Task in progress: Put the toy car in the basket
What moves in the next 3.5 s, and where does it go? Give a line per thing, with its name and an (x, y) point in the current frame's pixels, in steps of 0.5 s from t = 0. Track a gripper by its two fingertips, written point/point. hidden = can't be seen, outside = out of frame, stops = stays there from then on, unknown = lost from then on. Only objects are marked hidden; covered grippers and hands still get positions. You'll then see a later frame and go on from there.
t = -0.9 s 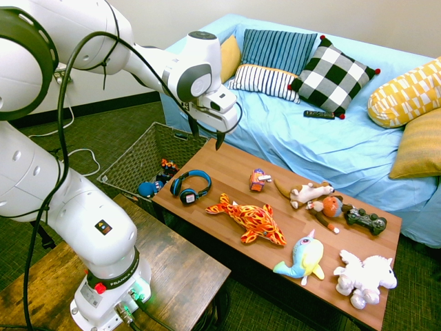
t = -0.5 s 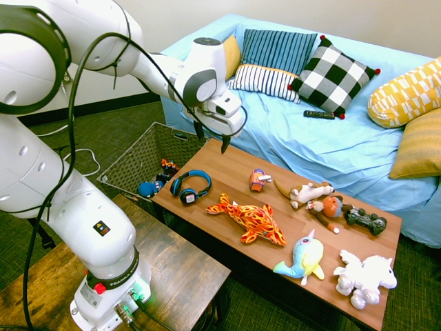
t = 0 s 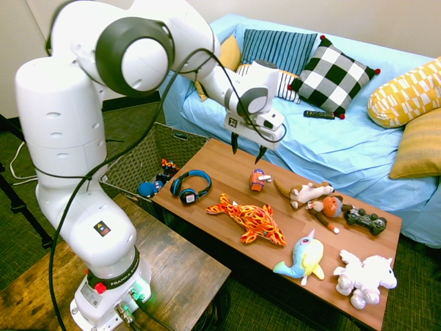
orange toy car: (258, 180) (258, 180) (258, 180) (258, 179) (260, 172) (213, 146) hidden hidden
robot gripper: (234, 154)/(256, 164) (243, 170)/(263, 180) (246, 177)/(264, 186) (248, 178)/(262, 185) (252, 172)/(264, 178) (205, 146)/(217, 150) (176, 137)/(190, 138) (167, 138)/(183, 137)

